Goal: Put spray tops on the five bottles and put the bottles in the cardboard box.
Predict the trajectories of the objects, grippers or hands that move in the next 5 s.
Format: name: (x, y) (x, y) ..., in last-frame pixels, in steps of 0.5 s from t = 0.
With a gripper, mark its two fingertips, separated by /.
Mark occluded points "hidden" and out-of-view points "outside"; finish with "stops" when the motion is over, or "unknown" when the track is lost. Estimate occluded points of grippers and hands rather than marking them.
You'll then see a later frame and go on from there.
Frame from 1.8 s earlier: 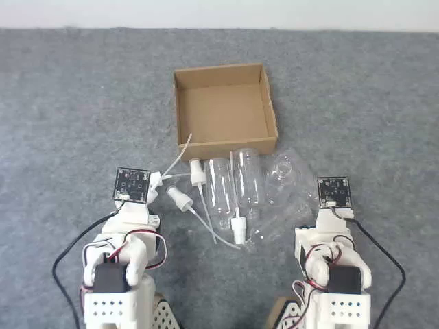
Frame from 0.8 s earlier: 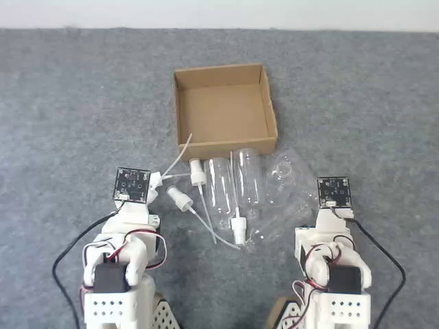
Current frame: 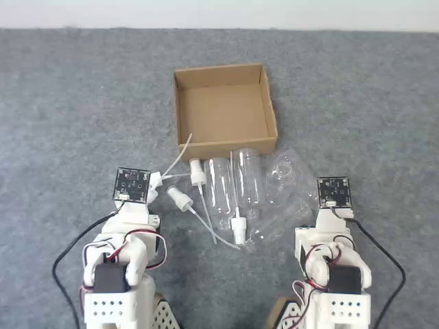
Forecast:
right gripper: (322, 203)/(329, 203) (322, 203)/(329, 203) (322, 203)/(329, 203) (322, 203)/(329, 203) (321, 194)/(333, 194) (320, 186)/(338, 184) (310, 184)/(333, 173) (296, 183)/(322, 168) (280, 182)/(307, 167) (263, 181)/(292, 167) (261, 179)/(290, 166)

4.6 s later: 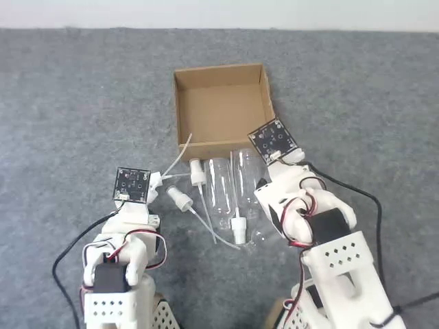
right gripper: (260, 180)/(289, 167) (261, 179)/(291, 166) (263, 178)/(292, 165) (264, 176)/(294, 164) (263, 172)/(293, 161) (263, 175)/(293, 164) (265, 180)/(294, 168) (264, 186)/(293, 171) stops

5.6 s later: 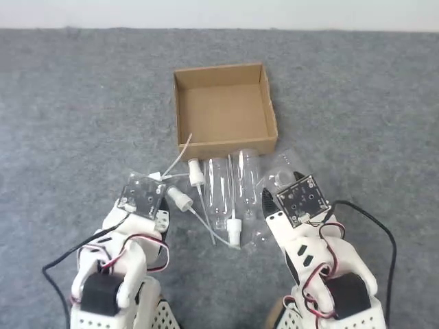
clear plastic bottle: (281, 190) (281, 190) (281, 190) (281, 190) (281, 190) (281, 190) (281, 192) (281, 194) (267, 196) (255, 178) (227, 208)
white spray top with tube: (190, 208) (190, 208) (190, 208) (190, 208) (189, 208) (186, 208) (180, 210) (176, 207) (170, 200) (165, 194) (156, 184)
left gripper: (152, 191)/(160, 193) (155, 191)/(167, 190) (158, 192)/(174, 188) (163, 199)/(183, 188) (167, 202)/(185, 190) (169, 202)/(182, 193) (166, 200)/(178, 192) (163, 192)/(174, 184) (155, 184)/(166, 174) (145, 178)/(154, 167) (132, 164)/(141, 153)
right gripper: (264, 188)/(295, 171) (264, 188)/(295, 171) (264, 188)/(295, 171) (264, 188)/(295, 171) (264, 188)/(295, 171) (264, 189)/(295, 172) (265, 192)/(295, 175) (265, 193)/(295, 176) (248, 196)/(277, 171) (231, 176)/(261, 154) (211, 215)/(236, 189)

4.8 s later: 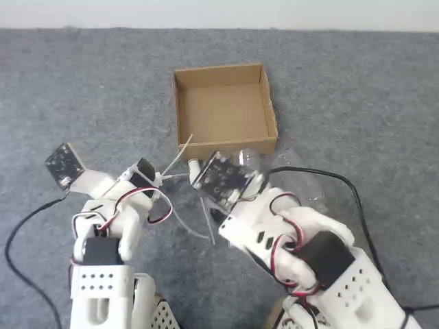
clear plastic bottle: (227, 205) (226, 213) (228, 213) (229, 212) (230, 212) (229, 212) (225, 210) (218, 208) (209, 201) (216, 208) (218, 212)
white spray top with tube: (160, 190) (151, 175) (146, 165) (142, 156) (138, 150) (135, 150) (117, 151) (89, 153) (84, 154) (88, 151) (112, 150)
white spray top with tube: (233, 218) (233, 218) (233, 218) (233, 218) (233, 218) (233, 218) hidden hidden hidden (244, 230) (244, 230)
left gripper: (137, 171)/(145, 160) (125, 154)/(134, 144) (119, 144)/(130, 135) (114, 134)/(127, 127) (109, 128)/(123, 122) (106, 129)/(120, 122) (85, 133)/(97, 124) (51, 138)/(61, 128) (45, 139)/(54, 129) (49, 135)/(58, 126) (79, 130)/(91, 122)
right gripper: (210, 209)/(236, 185) (213, 223)/(237, 196) (216, 222)/(239, 195) (218, 221)/(241, 194) (219, 220)/(242, 194) (218, 220)/(241, 194) (213, 219)/(235, 193) (205, 216)/(227, 190) (196, 210)/(218, 183) (204, 218)/(226, 192) (207, 222)/(228, 195)

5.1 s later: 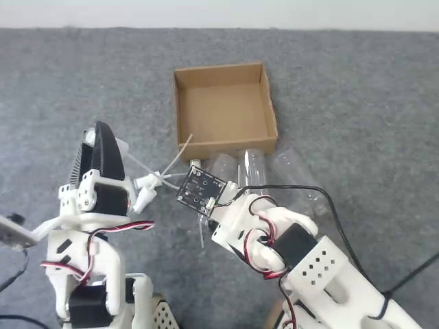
clear plastic bottle: (218, 212) (218, 213) (217, 214) (219, 215) (221, 216) (223, 217) (224, 217) (225, 218) (224, 219) (224, 220) (225, 217)
white spray top with tube: (117, 149) (135, 151) (149, 155) (166, 169) (183, 182) (198, 194) (202, 196) (206, 199) (208, 199) (209, 201) (212, 195)
white spray top with tube: (244, 230) (244, 230) (244, 231) (245, 234) (246, 237) stops
left gripper: (86, 130)/(99, 121) (110, 131)/(123, 124) (128, 135)/(142, 129) (152, 145)/(165, 142) (176, 155)/(189, 155) (196, 163)/(208, 166) (200, 165)/(212, 168) (207, 167)/(218, 171) (209, 168)/(219, 171) (210, 170)/(221, 173) (198, 175)/(226, 190)
right gripper: (207, 222)/(228, 195) (207, 222)/(228, 196) (206, 224)/(227, 197) (208, 226)/(230, 198) (210, 227)/(232, 199) (212, 228)/(235, 200) (214, 228)/(236, 200) (216, 229)/(238, 202) (215, 230)/(237, 203) (215, 232)/(237, 204) (217, 226)/(241, 199)

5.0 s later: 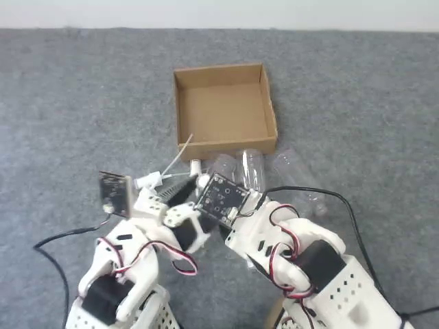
clear plastic bottle: (225, 217) (225, 214) (225, 214) (222, 202) (216, 211) (216, 209) (215, 209) (216, 194) (213, 158) (204, 132) (196, 108)
white spray top with tube: (212, 195) (213, 191) (213, 191) (211, 182) (206, 191) (207, 188) (206, 188) (207, 172) (209, 136) (201, 113) (189, 87)
left gripper: (198, 175)/(226, 190) (168, 160)/(214, 162) (132, 155)/(145, 152) (165, 165)/(171, 166) (185, 171)/(191, 171) (180, 170)/(186, 170) (153, 165)/(158, 165) (136, 162)/(142, 162) (136, 162)/(142, 162) (128, 163)/(133, 162) (115, 163)/(120, 162)
right gripper: (217, 226)/(241, 199) (217, 222)/(241, 196) (217, 222)/(241, 196) (212, 210)/(238, 186) (206, 220)/(230, 194) (205, 219)/(229, 193) (204, 218)/(229, 192) (202, 200)/(228, 175) (195, 160)/(223, 135) (186, 135)/(214, 109) (177, 110)/(204, 86)

